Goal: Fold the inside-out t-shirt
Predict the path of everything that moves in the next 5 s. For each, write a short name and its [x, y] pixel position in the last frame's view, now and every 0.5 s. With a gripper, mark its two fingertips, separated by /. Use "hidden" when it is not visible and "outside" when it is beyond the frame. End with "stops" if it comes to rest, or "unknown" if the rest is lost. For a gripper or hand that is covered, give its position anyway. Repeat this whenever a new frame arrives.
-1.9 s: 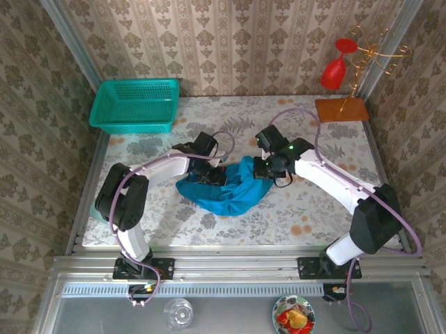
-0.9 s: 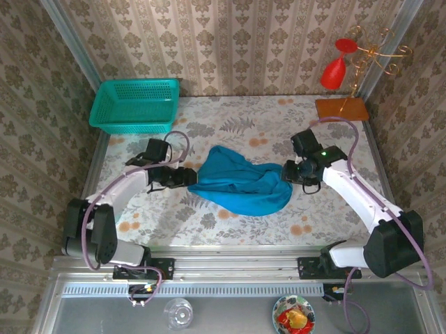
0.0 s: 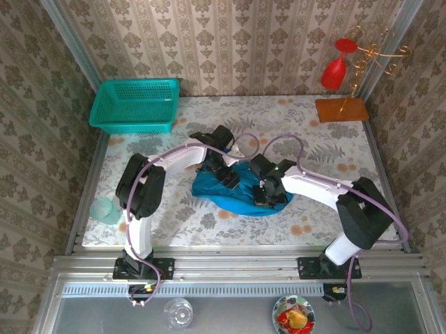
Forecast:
blue t-shirt: [239, 185] [240, 184] [238, 182] [241, 185] [241, 184] [234, 165] [209, 110] [254, 159] [261, 166] [259, 149] [258, 128]
robot's left gripper: [226, 177]/[234, 185] [211, 159]/[211, 159] [205, 175]/[205, 175] [204, 177]/[205, 177] [204, 177]/[205, 177] [190, 147]/[190, 147] [177, 104]/[179, 105] [191, 153]/[201, 154] [202, 156]/[211, 157] [218, 153]/[224, 157] [208, 123]/[208, 123]
robot's right gripper: [262, 204]/[263, 204] [283, 204]/[283, 204] [276, 190]/[287, 191] [248, 177]/[260, 177] [254, 169]/[255, 169] [260, 117]/[261, 117] [292, 87]/[293, 87] [321, 135]/[322, 135] [313, 156]/[314, 156] [312, 157]/[313, 158] [323, 143]/[324, 143]

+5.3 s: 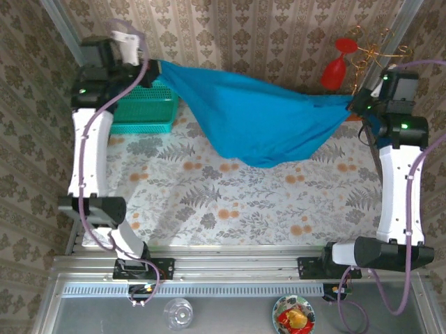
blue t-shirt: [257, 115] [253, 157] [254, 170] [254, 170] [254, 170] [254, 169] [252, 168] [249, 106] [272, 141] [263, 140] [253, 139]
robot's left gripper: [160, 65]/[160, 65] [153, 153]/[157, 151] [177, 166]/[184, 165] [193, 168]/[201, 169] [201, 162]/[208, 162] [205, 162]/[206, 162] [199, 141]/[199, 141] [163, 58]/[164, 58] [163, 109]/[163, 109] [174, 187]/[175, 187] [139, 114]/[140, 115]
robot's right gripper: [360, 99]/[361, 99] [359, 143]/[362, 145] [318, 156]/[326, 160] [289, 177]/[298, 179] [306, 174]/[317, 178] [313, 178]/[324, 184] [317, 171]/[317, 171] [350, 85]/[350, 85] [348, 130]/[349, 130] [319, 185]/[319, 186] [365, 118]/[365, 118]

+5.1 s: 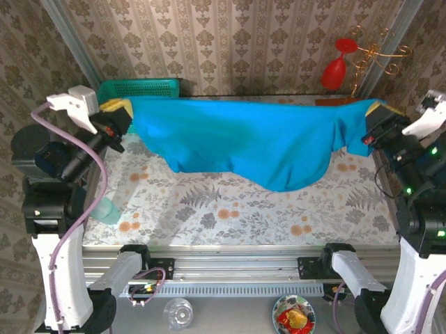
blue t-shirt: [251, 138] [246, 116] [243, 93] [244, 103] [247, 127] [250, 150] [251, 160] stops
robot's left gripper: [129, 100]/[130, 101] [159, 73]/[159, 73] [148, 59]/[149, 59] [167, 191]/[172, 188] [177, 181]/[185, 179] [188, 196]/[197, 196] [184, 201]/[194, 201] [183, 210]/[193, 210] [190, 208]/[193, 208] [193, 209]/[196, 208] [172, 191]/[172, 191]
robot's right gripper: [375, 102]/[376, 103] [338, 71]/[339, 72] [346, 67]/[346, 67] [300, 190]/[307, 195] [299, 186]/[308, 191] [299, 186]/[308, 192] [298, 188]/[308, 194] [297, 190]/[306, 195] [297, 189]/[307, 195] [297, 189]/[306, 195] [302, 188]/[314, 194]

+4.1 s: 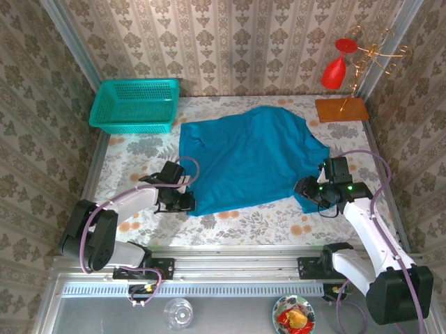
blue t-shirt: [251, 160] [250, 160] [250, 161] [249, 161] [249, 161] [249, 161] [248, 159] [245, 153] [243, 143] [243, 131] [242, 119]
robot's left gripper: [191, 208]/[193, 208] [195, 208]/[195, 208] [167, 189]/[168, 189] [164, 186]/[164, 186] [164, 185]/[165, 185] [164, 185]/[165, 185] [164, 185]/[165, 185] [162, 180]/[163, 180] [149, 122]/[149, 122] [103, 56]/[104, 56] [101, 53]/[102, 53]
robot's right gripper: [297, 189]/[306, 195] [297, 189]/[306, 195] [304, 188]/[317, 195] [310, 207]/[311, 208] [290, 211]/[298, 215] [304, 197]/[314, 203] [302, 217]/[308, 221] [310, 199]/[310, 199] [399, 93]/[400, 94] [376, 92]/[377, 93] [402, 85]/[402, 85]

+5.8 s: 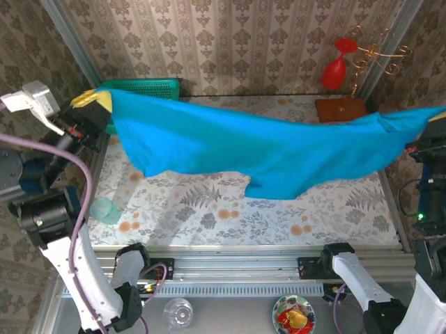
blue t-shirt: [253, 146] [262, 157] [249, 160] [259, 164] [259, 164] [259, 164] [250, 166] stops
robot's left gripper: [106, 89]/[106, 89] [101, 68]/[101, 68] [162, 91]/[162, 91] [163, 88]/[169, 83] [196, 137]/[204, 136] [192, 187]/[201, 185] [175, 191]/[184, 188] [170, 192]/[179, 188] [172, 177]/[180, 174] [185, 193]/[187, 192] [177, 207]/[178, 207]
robot's right gripper: outside outside [356, 59]/[357, 60] [326, 65]/[340, 70] [304, 130]/[316, 135] [293, 164]/[303, 171] [302, 186]/[314, 194] [297, 198]/[308, 207] [312, 199]/[322, 210] [282, 141]/[291, 148] [262, 114]/[269, 120]

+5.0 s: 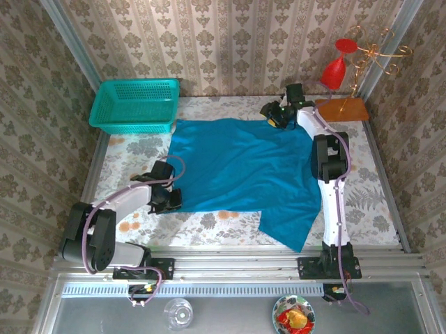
robot's left gripper: [177, 207]/[178, 207] [175, 207]/[175, 207] [174, 201]/[177, 200] [175, 171]/[178, 170] [171, 164]/[178, 163] [172, 181]/[181, 179] [174, 181]/[180, 179] [178, 180]/[180, 180] [171, 172]/[171, 171] [167, 177]/[168, 177] [161, 172]/[168, 171]
robot's right gripper: [262, 114]/[269, 121] [272, 106]/[277, 113] [273, 108]/[279, 115] [271, 134]/[279, 141] [283, 200]/[294, 208] [285, 212]/[296, 220] [285, 211]/[297, 220] [286, 211]/[297, 220] [298, 214]/[311, 224] [304, 218]/[316, 228] [301, 225]/[312, 233]

